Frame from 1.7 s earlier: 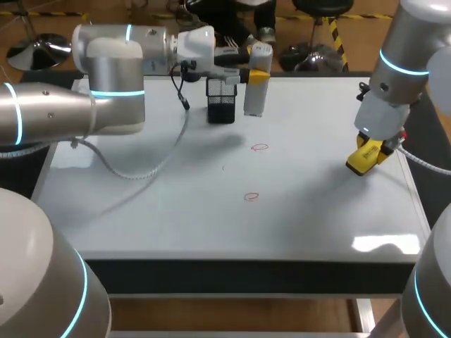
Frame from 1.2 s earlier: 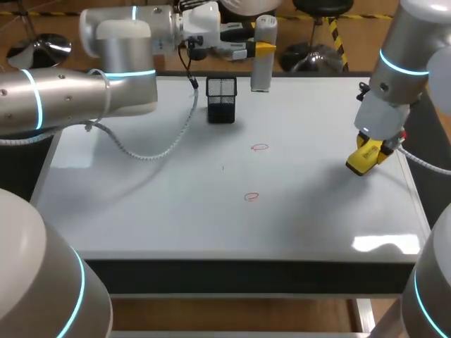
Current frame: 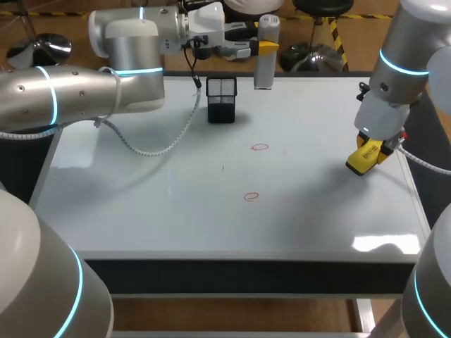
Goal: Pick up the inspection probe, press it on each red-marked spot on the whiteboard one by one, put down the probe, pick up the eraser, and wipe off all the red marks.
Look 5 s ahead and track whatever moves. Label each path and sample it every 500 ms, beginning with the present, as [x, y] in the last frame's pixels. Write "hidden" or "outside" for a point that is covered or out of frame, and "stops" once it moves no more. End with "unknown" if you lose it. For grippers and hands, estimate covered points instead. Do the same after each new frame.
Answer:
yellow whiteboard eraser: [366, 155] [334, 149] [301, 144] [266, 141] [247, 137] [245, 142] [249, 143] [262, 144] [277, 144] [298, 143] [326, 142]
robot's right gripper: [372, 154] [362, 151] [306, 139] [266, 137] [247, 135] [245, 139] [250, 142] [262, 142] [278, 143] [300, 140] [330, 138]

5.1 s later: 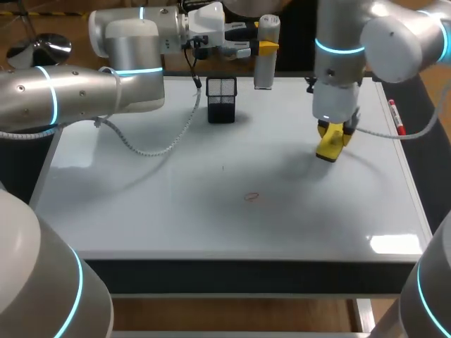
grey inspection probe: [266, 52] [266, 52] [267, 55] [269, 60] [269, 75] [265, 107] [259, 141] [256, 158] stops
yellow whiteboard eraser: [332, 142] [344, 146] [351, 149] stops
robot's left gripper: [270, 36] [270, 36] [270, 36] [274, 41] [272, 55] [270, 90] [265, 125] [261, 142] [263, 148] stops
robot's right gripper: [336, 139] [353, 145] stops

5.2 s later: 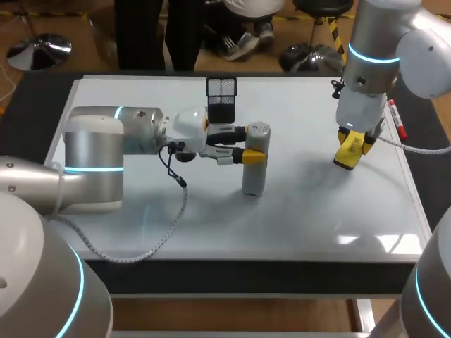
grey inspection probe: [256, 159] [230, 132] [202, 109] [183, 100] [170, 98] [168, 97] stops
yellow whiteboard eraser: [351, 149] [351, 149] [351, 149] [351, 149] [351, 149] [347, 151] [344, 152] [312, 165] [272, 180] [254, 187] [241, 193]
robot's left gripper: [261, 143] [234, 115] [205, 90] [185, 81] [172, 81] [166, 80] stops
robot's right gripper: [355, 146] [355, 146] [355, 146] [355, 146] [355, 146] [355, 146] [353, 148] [317, 157] [273, 174] [245, 185] [242, 188]

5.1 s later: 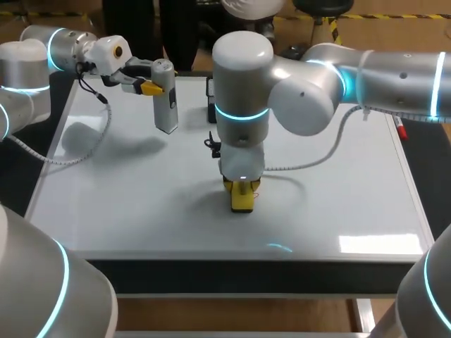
yellow whiteboard eraser: [242, 193] [259, 192] [276, 191] [281, 181] [285, 172] [286, 159] [286, 132] [281, 117] [279, 110] stops
robot's right gripper: [243, 188] [260, 187] [277, 186] [284, 169] [286, 168] [286, 155] [287, 128] [282, 113] [279, 107] [278, 107] [283, 107]

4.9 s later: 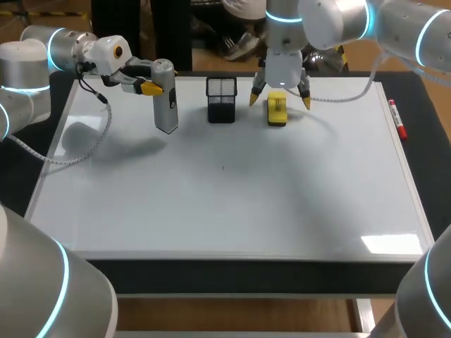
grey inspection probe: [165, 96] [165, 96] [165, 96] [165, 95] [165, 93] [168, 86] [182, 61] [204, 47] [215, 50] [223, 52] [222, 56]
robot's left gripper: [166, 79] [166, 79] [166, 79] [166, 79] [166, 79] [170, 69] [184, 42] [208, 27] [221, 29] [224, 32] [223, 35]
robot's right gripper: [281, 107] [297, 102] [318, 89] [333, 79] stops

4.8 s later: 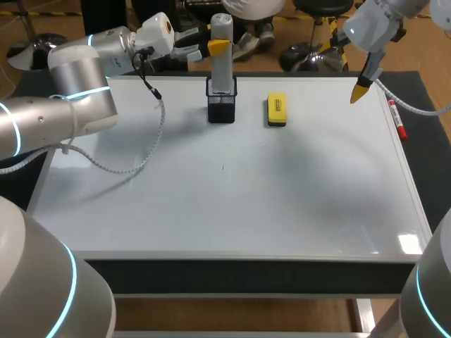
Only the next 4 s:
grey inspection probe: [222, 54] [221, 59] [221, 64] [223, 73] [225, 77] [225, 80] [223, 83] [219, 85] [219, 85]
robot's left gripper: [223, 34] [222, 37] [223, 43] [224, 52] [227, 57] [228, 61] [228, 63] [227, 59] [223, 54]

